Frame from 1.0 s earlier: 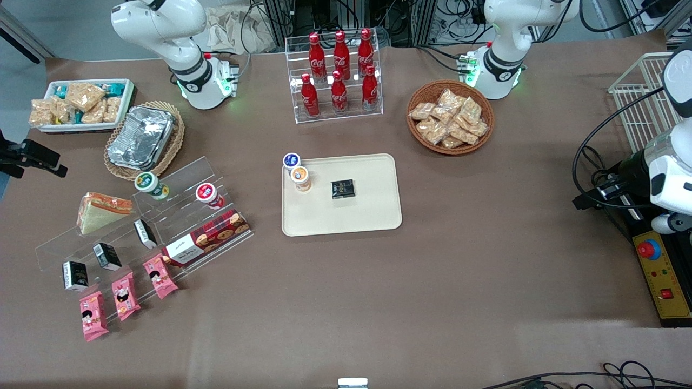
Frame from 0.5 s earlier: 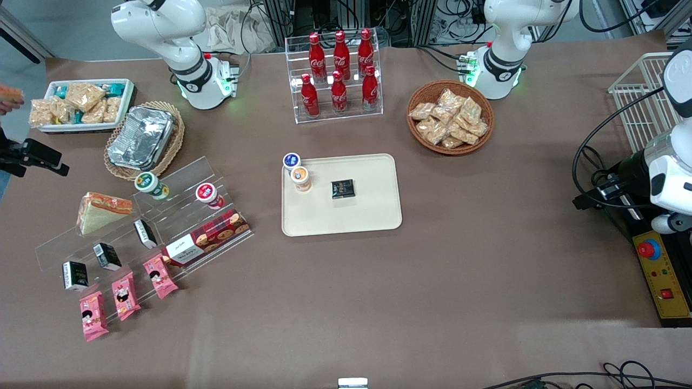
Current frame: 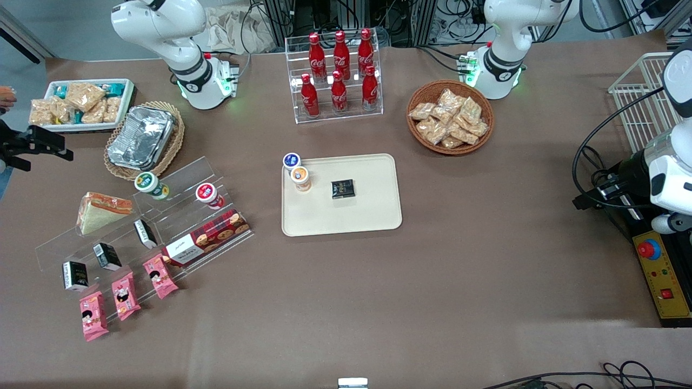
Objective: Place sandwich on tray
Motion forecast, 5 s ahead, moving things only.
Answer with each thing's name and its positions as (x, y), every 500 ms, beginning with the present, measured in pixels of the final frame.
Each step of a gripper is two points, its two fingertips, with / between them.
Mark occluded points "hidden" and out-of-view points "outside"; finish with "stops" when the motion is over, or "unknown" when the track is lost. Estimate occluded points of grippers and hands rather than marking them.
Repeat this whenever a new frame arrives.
wrapped triangular sandwich: (103, 211) (103, 211) (103, 211) (103, 211) (103, 211) (103, 211) (103, 210) (104, 208) (103, 206) (81, 206) (91, 201)
gripper: (33, 166)/(72, 157) (24, 170)/(58, 148) (32, 184)/(61, 157) (43, 194)/(66, 164) (61, 210)/(73, 178) (86, 222)/(90, 191) (88, 223)/(91, 193) (96, 218)/(97, 200) (95, 214)/(96, 206) (68, 214)/(70, 207) (80, 207)/(82, 200)

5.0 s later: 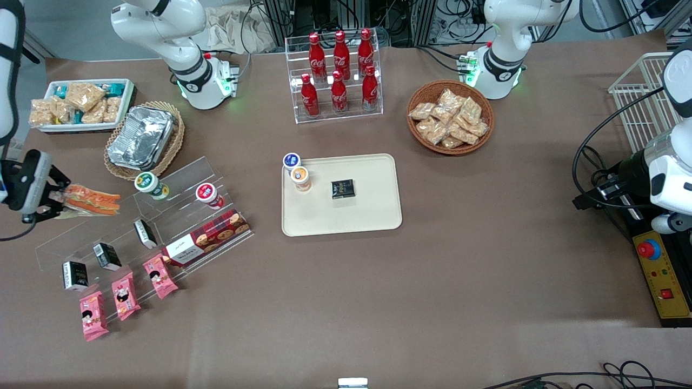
wrapped triangular sandwich: (88, 201) (151, 196) (214, 191) (256, 196) (290, 204) (318, 211) (330, 218) (336, 221) stops
gripper: (78, 207)/(80, 200) (134, 202)/(136, 194) (205, 196)/(206, 189) (263, 200)/(264, 194) (287, 209)/(287, 202) (316, 210)/(317, 205) (330, 223)/(331, 218) (337, 226)/(338, 221) (338, 231)/(340, 212) (338, 218)/(340, 191) (285, 201)/(294, 171)

